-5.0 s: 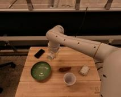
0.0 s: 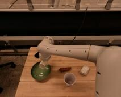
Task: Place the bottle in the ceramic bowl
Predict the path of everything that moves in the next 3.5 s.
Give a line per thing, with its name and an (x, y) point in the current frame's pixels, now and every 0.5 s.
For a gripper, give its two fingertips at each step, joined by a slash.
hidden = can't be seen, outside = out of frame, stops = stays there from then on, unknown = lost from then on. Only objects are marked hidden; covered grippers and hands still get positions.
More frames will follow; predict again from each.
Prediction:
clear plastic bottle: (43, 64) (43, 64) (43, 64) (43, 64) (43, 64) (44, 64) (43, 66) (42, 67)
robot's right gripper: (46, 64)/(43, 62) (46, 64)/(43, 62) (46, 64)/(43, 62) (46, 64)/(43, 62) (46, 64)/(43, 62) (46, 64)/(43, 62) (47, 66)/(42, 63) (49, 68)/(37, 64)

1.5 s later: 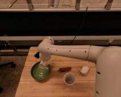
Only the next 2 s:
clear plastic bottle: (43, 64) (43, 64) (44, 64) (43, 66) (42, 67)
robot's right gripper: (46, 64)/(43, 62) (46, 64)/(43, 62) (46, 64)/(43, 62) (47, 66)/(42, 63) (49, 68)/(37, 64)

